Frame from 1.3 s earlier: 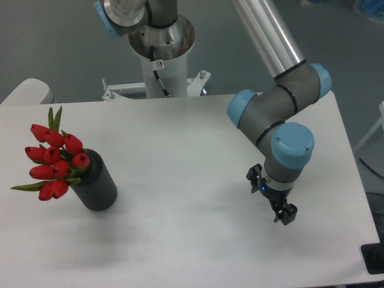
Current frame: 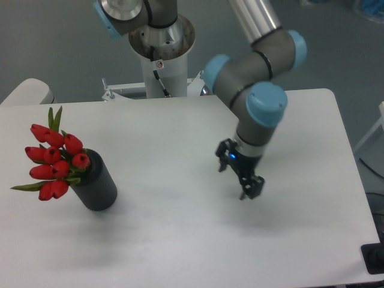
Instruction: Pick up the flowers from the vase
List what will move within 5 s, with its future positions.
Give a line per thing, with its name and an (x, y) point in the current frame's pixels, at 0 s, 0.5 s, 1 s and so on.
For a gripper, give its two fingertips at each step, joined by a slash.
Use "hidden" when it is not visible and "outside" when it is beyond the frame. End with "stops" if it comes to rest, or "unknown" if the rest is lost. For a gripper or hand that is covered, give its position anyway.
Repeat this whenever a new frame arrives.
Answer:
red tulip bouquet: (58, 163) (58, 163) (58, 163) (58, 163) (58, 163) (58, 163) (57, 163) (53, 164) (49, 165) (51, 161) (57, 154)
gripper: (243, 197)/(223, 171) (203, 180)/(183, 155) (174, 170)/(155, 144) (145, 160)/(126, 134) (117, 163)/(97, 135) (98, 173)/(79, 144) (84, 178)/(67, 147) (71, 176)/(61, 158) (65, 170)/(64, 167) (61, 167)/(59, 164) (64, 160)/(61, 157)

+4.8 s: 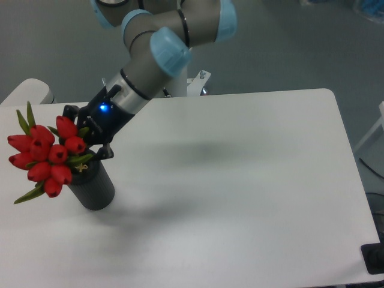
red tulip bouquet: (52, 157) (68, 147) (86, 137) (116, 130) (163, 148) (196, 179) (216, 202) (223, 207) (229, 207) (232, 207) (234, 209)
gripper: (62, 163)/(59, 159) (72, 155)/(69, 151) (83, 147)/(80, 143) (108, 139)/(103, 135) (150, 160)/(146, 156) (197, 194)/(192, 191) (218, 202)/(213, 200) (230, 198)/(228, 197) (242, 197)/(240, 196) (245, 197)/(243, 196) (247, 197)/(245, 195)

